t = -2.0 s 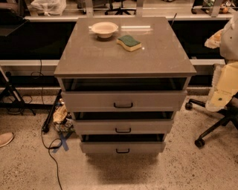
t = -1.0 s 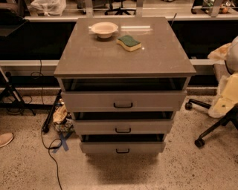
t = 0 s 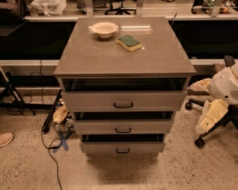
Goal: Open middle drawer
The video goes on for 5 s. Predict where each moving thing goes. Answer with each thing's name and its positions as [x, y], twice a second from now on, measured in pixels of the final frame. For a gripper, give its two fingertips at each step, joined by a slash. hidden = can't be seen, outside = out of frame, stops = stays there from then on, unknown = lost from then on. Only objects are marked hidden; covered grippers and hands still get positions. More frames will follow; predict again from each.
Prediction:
robot gripper: [191, 87]/[198, 132] [181, 101]/[188, 144] [163, 118]/[171, 160] [163, 120]/[171, 162] [161, 121]/[169, 163] [158, 123]/[168, 164] [155, 123]/[165, 163] [151, 118]/[159, 156] [146, 114]/[154, 149] [146, 112]/[150, 144] [147, 112]/[150, 144]

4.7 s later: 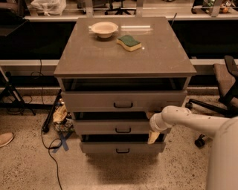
gray drawer with black handle: [123, 121] [123, 121] [123, 121] [123, 122] [123, 124] [123, 126] stops
robot gripper: [147, 112]/[149, 143] [148, 113]/[150, 144] [149, 115]/[151, 142] [151, 119]/[151, 140] [152, 122]/[152, 139] [153, 124]/[154, 138] [154, 125]/[154, 138] [154, 125]/[154, 138] [153, 124]/[154, 142] [152, 122]/[155, 148] [151, 121]/[156, 155]

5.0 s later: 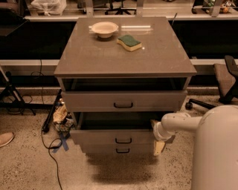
gray drawer with black handle: [123, 128] [123, 128] [123, 128] [123, 129] [123, 129] [123, 131] stops
robot gripper: [151, 121]/[156, 155] [151, 123]/[155, 158] [151, 125]/[155, 161] [152, 126]/[156, 161] [152, 126]/[156, 161] [155, 132]/[158, 166] [156, 134]/[157, 160] [156, 135]/[155, 152] stops

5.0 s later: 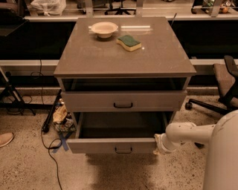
gray drawer with black handle: [123, 133] [123, 133] [123, 133] [123, 133] [123, 133] [123, 133] [123, 134] [124, 137] [124, 142] [124, 143] [124, 148]
robot gripper: [156, 135]/[155, 153] [156, 135]/[158, 166] [154, 134]/[160, 169] [153, 132]/[160, 166] [152, 132]/[160, 164] [153, 134]/[159, 166] [154, 137]/[159, 169] [155, 142]/[160, 176] [158, 152]/[163, 189] [159, 156]/[161, 185] [159, 164]/[160, 177]

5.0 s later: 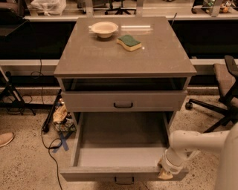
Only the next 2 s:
robot gripper: [159, 164]/[160, 177] [161, 168]/[162, 181] [164, 163]/[166, 184] [168, 155]/[171, 187] [172, 147]/[176, 189]

